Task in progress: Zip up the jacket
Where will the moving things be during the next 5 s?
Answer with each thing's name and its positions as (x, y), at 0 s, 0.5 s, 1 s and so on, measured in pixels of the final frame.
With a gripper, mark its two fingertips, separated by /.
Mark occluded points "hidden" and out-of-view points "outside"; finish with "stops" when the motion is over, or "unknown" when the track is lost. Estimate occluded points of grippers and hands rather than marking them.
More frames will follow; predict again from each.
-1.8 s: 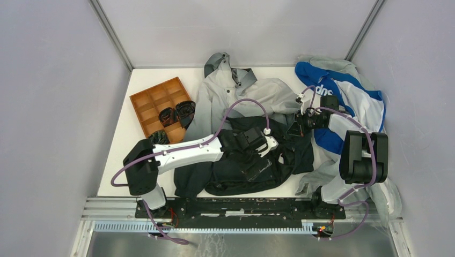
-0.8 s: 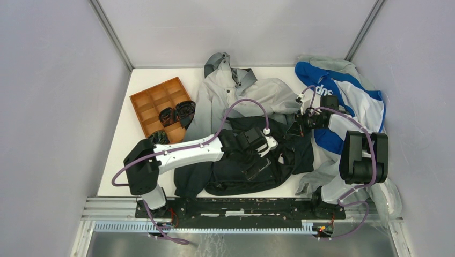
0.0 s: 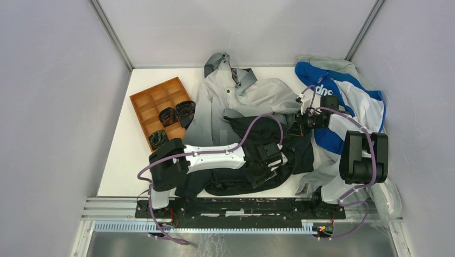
robot's left gripper: (250, 176)/(256, 185) (249, 176)/(249, 176) (225, 155)/(225, 155) (198, 141)/(198, 141) (213, 154)/(213, 154) (227, 168)/(227, 168) (233, 173)/(233, 173) stops
robot's right gripper: (287, 132)/(288, 132) (287, 132)/(288, 132) (290, 132)/(291, 131) (291, 132)/(291, 131) (291, 132)/(291, 131) (290, 132)/(291, 131) (289, 133)/(290, 132) (290, 131)/(294, 127) (292, 120)/(297, 114) (267, 156)/(265, 139) (248, 183)/(244, 167)

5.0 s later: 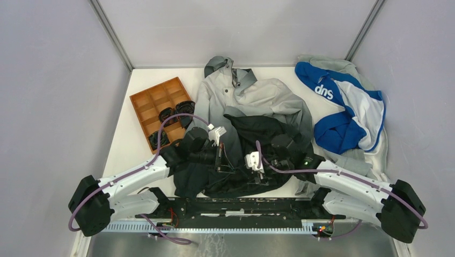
robot's left gripper: (235, 171)/(235, 171) (235, 169)/(235, 169) (224, 163)/(233, 160) (215, 158)/(224, 150) (220, 161)/(229, 151) (228, 156)/(228, 155) (227, 157)/(227, 157) (226, 154)/(226, 154) stops
robot's right gripper: (247, 183)/(244, 167) (245, 167)/(245, 167) (243, 162)/(243, 162) (237, 164)/(237, 164) (235, 161)/(235, 161) (233, 160)/(233, 160) (234, 171)/(233, 164) (246, 172)/(245, 157) (247, 172)/(250, 150) (244, 162)/(250, 147) (242, 156)/(249, 151)

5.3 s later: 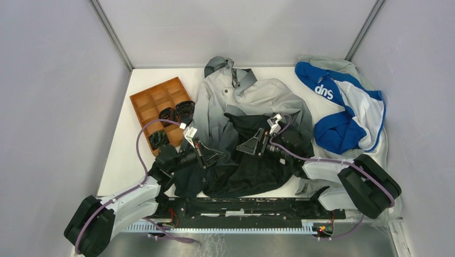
robot's left gripper: (225, 153)/(225, 153) (226, 153)/(226, 153) (226, 153)/(226, 153) (222, 157)/(226, 158) (222, 155)/(230, 155) (228, 153)/(228, 152) (222, 161)/(222, 161) stops
robot's right gripper: (237, 148)/(244, 151) (228, 144)/(237, 150) (224, 136)/(230, 141) (230, 133)/(231, 134) (229, 131)/(230, 131) (230, 132)/(230, 132) (234, 142)/(238, 136) (238, 162)/(240, 149) (230, 168)/(231, 155) (228, 174)/(225, 164) (227, 160)/(227, 160)

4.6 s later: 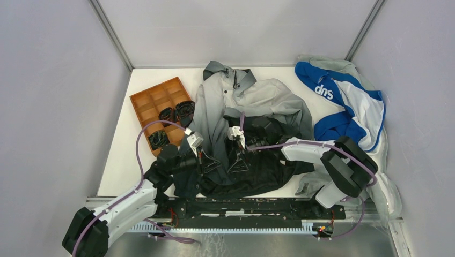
robot's left gripper: (222, 162)/(222, 162) (220, 159)/(223, 163) (212, 153)/(223, 153) (207, 165)/(218, 157) (210, 171)/(221, 163) (214, 172)/(222, 167) (221, 165)/(221, 165) (222, 160)/(222, 160) (222, 160)/(222, 160) (219, 156)/(221, 158) (203, 148)/(214, 146)
robot's right gripper: (227, 172)/(225, 163) (228, 160)/(228, 160) (228, 157)/(228, 157) (224, 156)/(224, 156) (220, 156)/(220, 156) (218, 154)/(218, 154) (226, 148)/(228, 142) (234, 159)/(236, 150) (230, 157)/(232, 155) (230, 153)/(230, 153) (233, 152)/(233, 152)

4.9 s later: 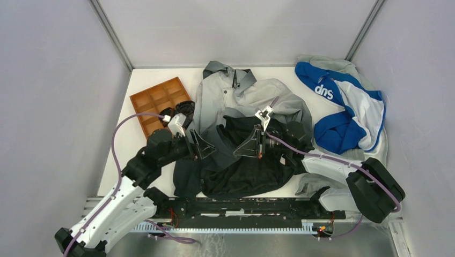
robot's left gripper: (204, 149)/(216, 147) (205, 148)/(212, 143) (206, 142)/(215, 144) (208, 145)/(217, 146) (214, 163)/(222, 157) (218, 160)/(224, 155) (218, 161)/(222, 156) (215, 162)/(220, 155) (208, 163)/(215, 154) (215, 156)/(221, 149) (217, 152)/(219, 150)
robot's right gripper: (233, 152)/(233, 152) (234, 151)/(234, 151) (234, 149)/(234, 149) (234, 147)/(234, 147) (227, 149)/(227, 149) (222, 151)/(222, 151) stops

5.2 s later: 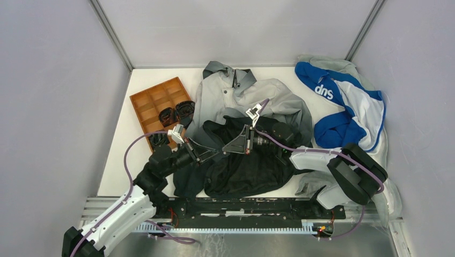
robot's left gripper: (218, 150)/(218, 150) (219, 157)/(219, 157) (219, 158)/(220, 158) (205, 157)/(211, 152) (211, 158)/(217, 152) (217, 154)/(223, 148) (220, 154)/(223, 150) (221, 154)/(224, 151) (224, 153)/(225, 152) (224, 154)/(224, 154) (221, 153)/(221, 153)

